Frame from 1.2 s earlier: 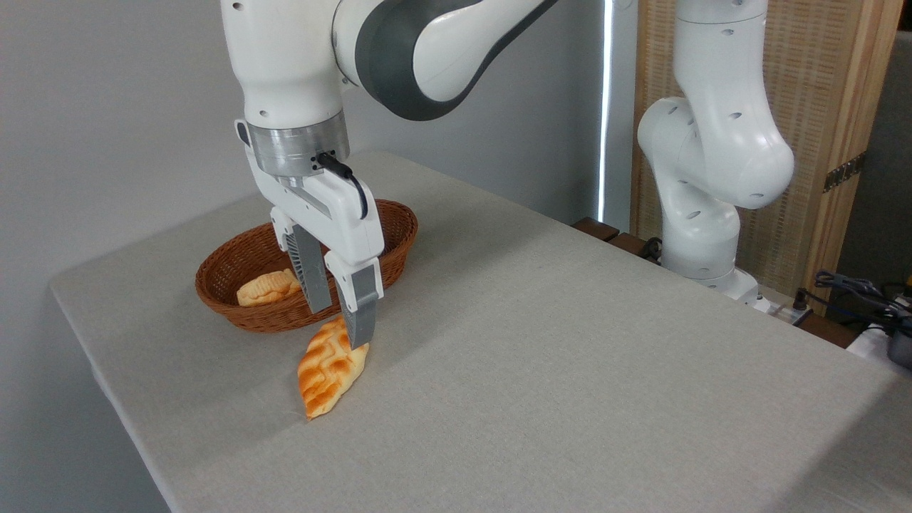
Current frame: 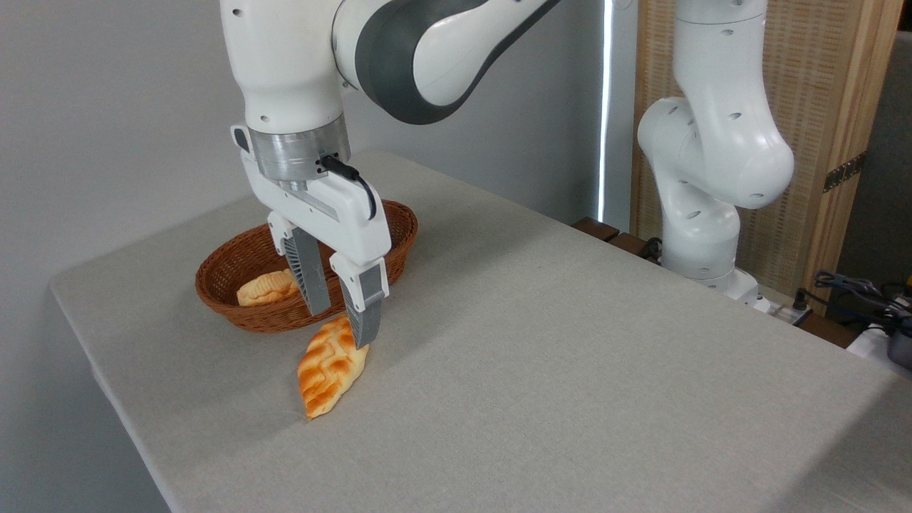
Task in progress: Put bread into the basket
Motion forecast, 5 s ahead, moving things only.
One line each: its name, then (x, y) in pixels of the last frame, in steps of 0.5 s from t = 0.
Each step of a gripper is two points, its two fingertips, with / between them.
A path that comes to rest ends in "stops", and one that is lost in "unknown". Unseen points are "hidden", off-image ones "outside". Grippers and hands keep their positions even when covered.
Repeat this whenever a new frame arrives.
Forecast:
golden braided bread: (332, 365) (332, 365) (332, 365) (331, 366) (331, 367) (331, 368) (327, 365) (310, 355) (298, 320) (286, 278) (306, 259)
robot gripper: (319, 312)/(366, 345) (297, 341)/(356, 362) (290, 359)/(351, 375) (294, 365)/(351, 381) (298, 366)/(347, 381) (301, 365)/(342, 380) (298, 362)/(336, 376) (282, 351)/(320, 366) (269, 314)/(306, 330) (258, 269)/(292, 288) (277, 253)/(313, 270)

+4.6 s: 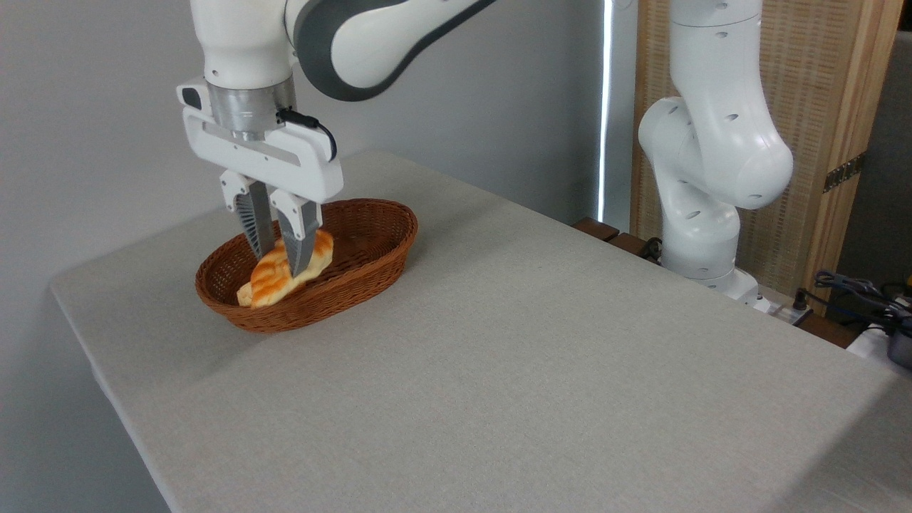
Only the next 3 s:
golden braided bread: (291, 266) (310, 257) (318, 253) (321, 266) (323, 275) stops
robot gripper: (262, 259)/(296, 276) (281, 251)/(317, 268) (288, 247)/(325, 265) (286, 248)/(329, 267) (292, 256)/(337, 280) (305, 268)/(346, 301) (315, 278)/(353, 318)

